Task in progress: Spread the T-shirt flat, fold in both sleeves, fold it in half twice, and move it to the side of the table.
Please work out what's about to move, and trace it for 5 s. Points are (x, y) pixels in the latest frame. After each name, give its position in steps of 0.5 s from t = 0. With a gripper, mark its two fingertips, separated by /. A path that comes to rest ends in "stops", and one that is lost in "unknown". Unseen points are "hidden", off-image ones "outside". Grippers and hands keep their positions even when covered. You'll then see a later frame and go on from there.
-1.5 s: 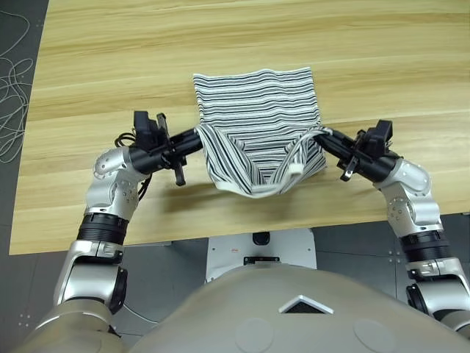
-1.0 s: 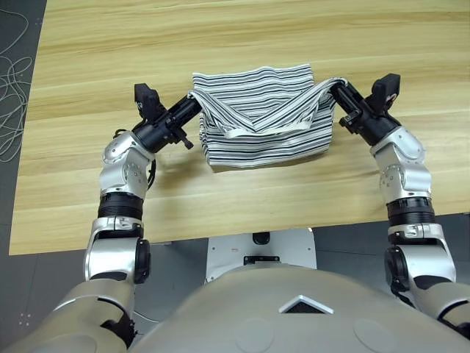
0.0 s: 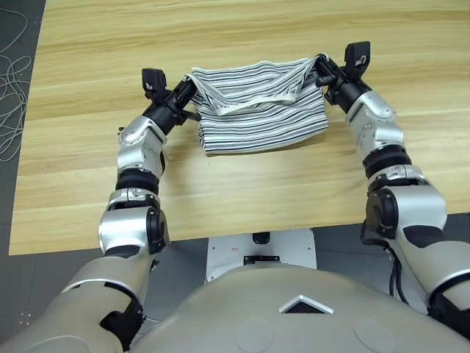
black and white striped T-shirt: (260, 106) (260, 101) (260, 95) (258, 94) (258, 94) (260, 97) (275, 149) (286, 181) (287, 184) (287, 183) (286, 179)
left gripper: (195, 78)/(197, 80) (195, 72)/(200, 72) (195, 66)/(203, 64) (161, 59)/(174, 55) (126, 10)/(147, 9) (124, 0)/(152, 0) (120, 0)/(148, 0) (117, 0)/(144, 0) (118, 0)/(145, 0) (194, 59)/(211, 71) (246, 106)/(255, 125)
right gripper: (316, 60)/(321, 57) (315, 56)/(324, 55) (314, 53)/(327, 54) (331, 39)/(358, 38) (275, 59)/(300, 40) (263, 87)/(271, 62) (277, 149)/(275, 121) (286, 173)/(282, 143) (290, 122)/(296, 88) (286, 91)/(300, 55) (286, 115)/(297, 82)

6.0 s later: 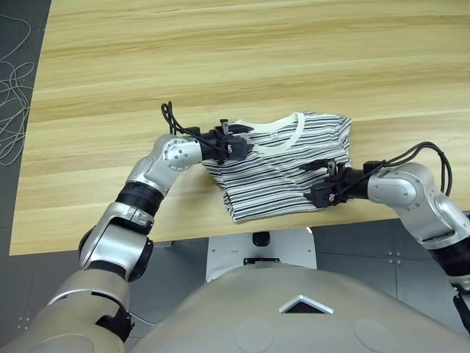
black and white striped T-shirt: (283, 165) (273, 142) (270, 134) (270, 135) (270, 135) (270, 135) (270, 135) (271, 136) (273, 140) (275, 144) (276, 143)
left gripper: (254, 129)/(254, 146) (257, 135)/(258, 152) (250, 133)/(254, 150) (229, 85)/(239, 106) (205, 45)/(218, 70) (197, 128)/(196, 142) (210, 155)/(208, 166) (222, 161)/(220, 170) (228, 170)/(226, 176) (235, 178)/(233, 182) (238, 163)/(237, 166)
right gripper: (303, 195)/(298, 168) (294, 138)/(294, 110) (306, 117)/(309, 87) (309, 132)/(312, 101) (301, 153)/(304, 126) (313, 169)/(313, 149) (311, 181)/(307, 167) (293, 185)/(291, 171) (292, 185)/(290, 175) (290, 186)/(288, 178) (294, 170)/(293, 165)

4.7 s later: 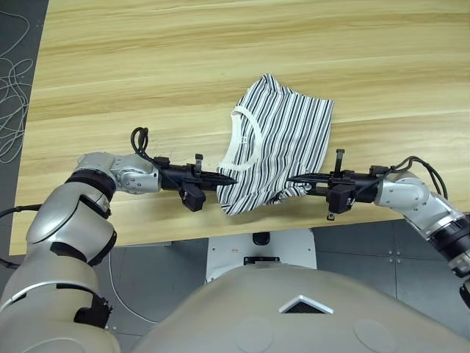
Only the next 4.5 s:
black and white striped T-shirt: (275, 146) (276, 142) (277, 138) (277, 135) (277, 132) (278, 130) (278, 130) (278, 130) (284, 124) (367, 110)
left gripper: (237, 182)/(235, 184) (239, 151)/(238, 154) (240, 121)/(241, 125) (241, 106)/(245, 113) (220, 80)/(236, 90) (155, 30)/(187, 34) (107, 10)/(141, 0) (106, 18)/(138, 0) (99, 19)/(131, 0) (84, 26)/(115, 4)
right gripper: (289, 186)/(287, 179) (297, 160)/(296, 155) (304, 134)/(305, 130) (306, 125)/(314, 118) (315, 111)/(335, 103) (303, 116)/(323, 96) (255, 162)/(255, 121) (255, 146)/(259, 113) (266, 132)/(278, 102) (348, 107)/(377, 86)

